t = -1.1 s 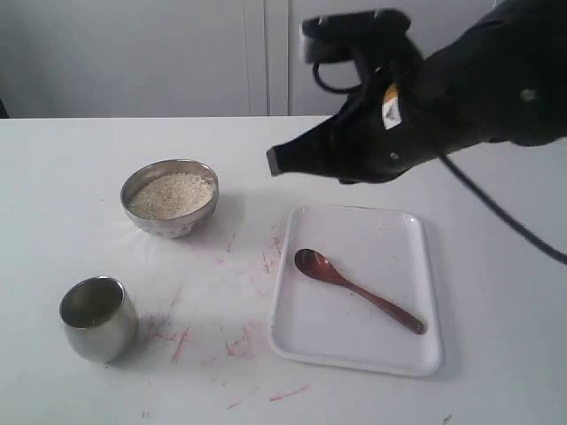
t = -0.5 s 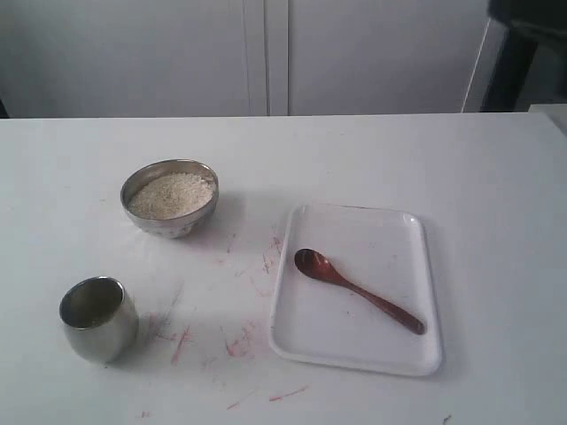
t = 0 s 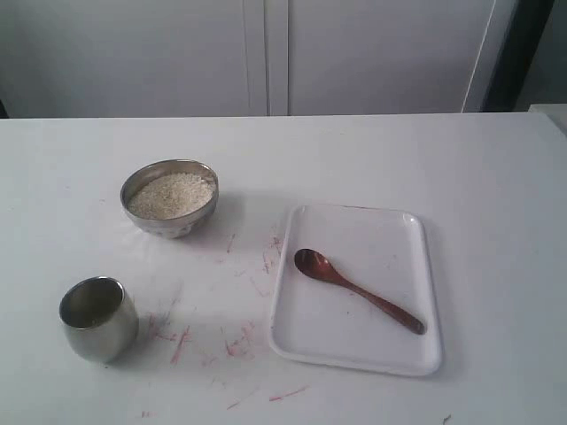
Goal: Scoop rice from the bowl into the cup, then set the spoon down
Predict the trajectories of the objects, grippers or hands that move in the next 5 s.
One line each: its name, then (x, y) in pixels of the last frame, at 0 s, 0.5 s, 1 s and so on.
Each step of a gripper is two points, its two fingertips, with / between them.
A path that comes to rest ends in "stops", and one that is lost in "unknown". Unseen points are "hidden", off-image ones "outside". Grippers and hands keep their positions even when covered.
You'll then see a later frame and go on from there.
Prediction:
robot's right gripper: outside outside (555, 299)/(555, 299) (526, 327)/(526, 327) (514, 376)/(514, 376) (514, 384)/(514, 384) (514, 384)/(514, 384) (537, 365)/(537, 365) outside outside outside

